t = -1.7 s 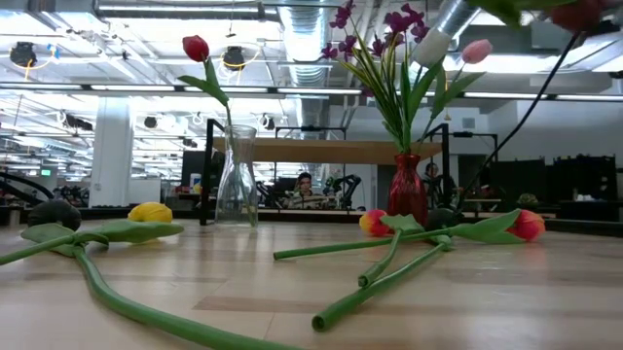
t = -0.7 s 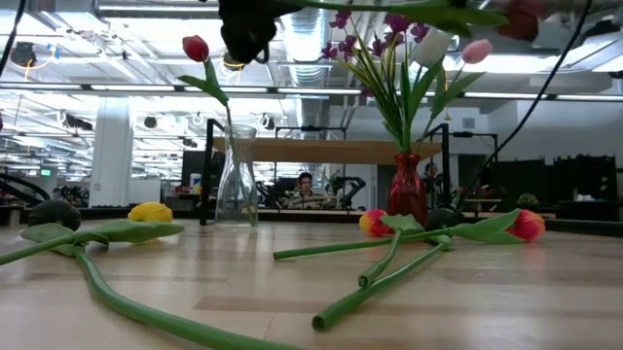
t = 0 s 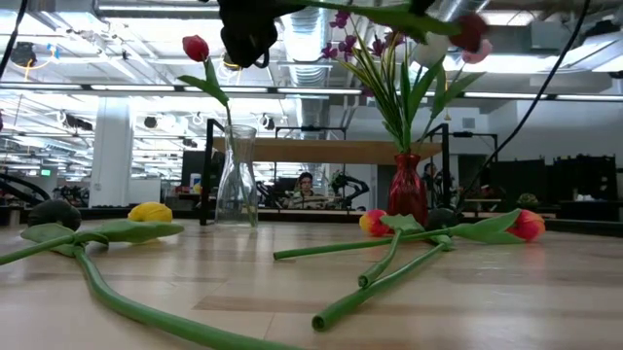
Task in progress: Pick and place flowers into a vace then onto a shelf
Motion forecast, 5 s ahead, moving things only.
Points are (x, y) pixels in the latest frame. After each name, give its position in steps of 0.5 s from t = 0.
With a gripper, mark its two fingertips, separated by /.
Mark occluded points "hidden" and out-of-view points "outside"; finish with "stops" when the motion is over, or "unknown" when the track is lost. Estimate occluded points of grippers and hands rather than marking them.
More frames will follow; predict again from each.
dark red tulip: (394, 16) (385, 16) (345, 14) (259, 10) (173, 5) hidden hidden hidden hidden hidden hidden
robot's left gripper: outside outside outside outside (276, 16)/(276, 16) outside outside outside outside outside outside
robot's right gripper: (415, 15)/(415, 15) (398, 16)/(398, 16) (396, 15)/(396, 15) (394, 4)/(394, 4) outside outside outside outside outside outside outside

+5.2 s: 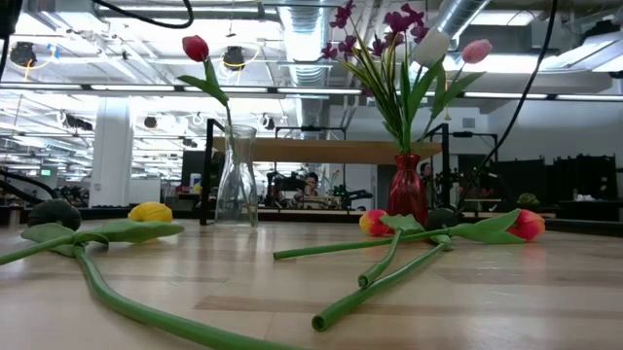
dark red tulip: hidden hidden hidden hidden hidden hidden (128, 8) (131, 18) (145, 19) (151, 21) (172, 16)

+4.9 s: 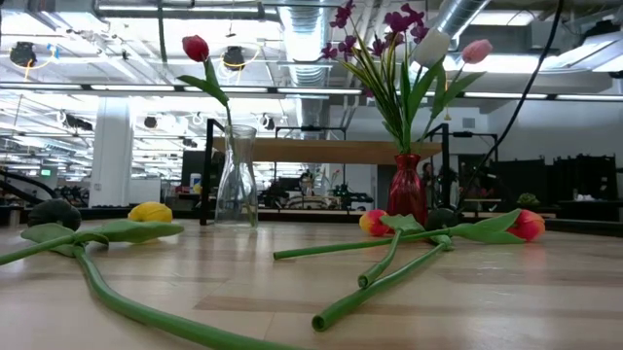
dark red tulip: (161, 15) (218, 19) (238, 25) (257, 31) (255, 40) (265, 53) (265, 82) (265, 111) stops
robot's left gripper: outside outside outside (272, 16)/(272, 16) (270, 26)/(270, 26) (269, 39)/(269, 34) (244, 22)/(242, 7) outside outside outside outside
robot's right gripper: outside outside outside outside outside outside outside outside/(249, 14) (227, 42)/(240, 59) (310, 84)/(330, 97) (338, 204)/(366, 210)

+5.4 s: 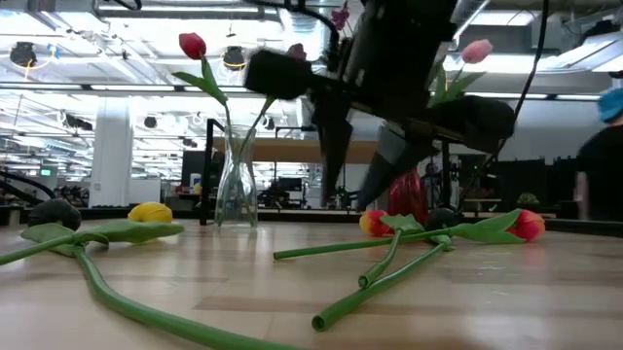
red and yellow tulip: (388, 239) (388, 239) (388, 239) (388, 239) (388, 241) (398, 238) (438, 232) (430, 190) (429, 117) (430, 40) hidden
robot's right gripper: (330, 201)/(356, 207) (381, 217)/(407, 217) (379, 215)/(403, 215) (388, 219)/(413, 218) (396, 228)/(421, 225) (394, 226)/(406, 225) (398, 227)/(398, 227) (410, 198)/(410, 198) (388, 119)/(388, 119) (394, 45)/(394, 45) outside

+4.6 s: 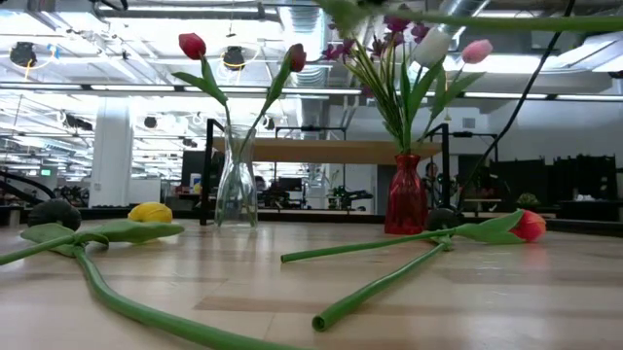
robot's right gripper: (369, 13)/(370, 13) outside outside outside outside outside outside outside/(272, 3) (359, 13)/(350, 18) outside outside

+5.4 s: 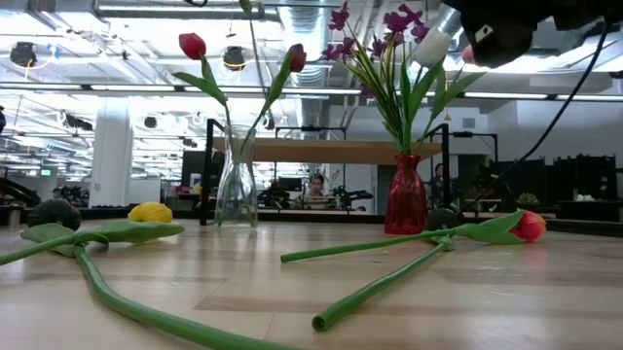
red and yellow tulip: (253, 34) (243, 27) (233, 31) (236, 36) (246, 46) (242, 58) (239, 96) (239, 124) stops
robot's left gripper: outside outside outside (237, 6)/(237, 6) (252, 26)/(252, 26) (245, 36)/(245, 36) (237, 46)/(241, 38) (231, 3)/outside outside outside outside
robot's right gripper: outside outside outside outside outside outside outside (467, 15)/(456, 29) (500, 156)/(492, 160) (484, 215)/(479, 212) (478, 216)/(473, 213)

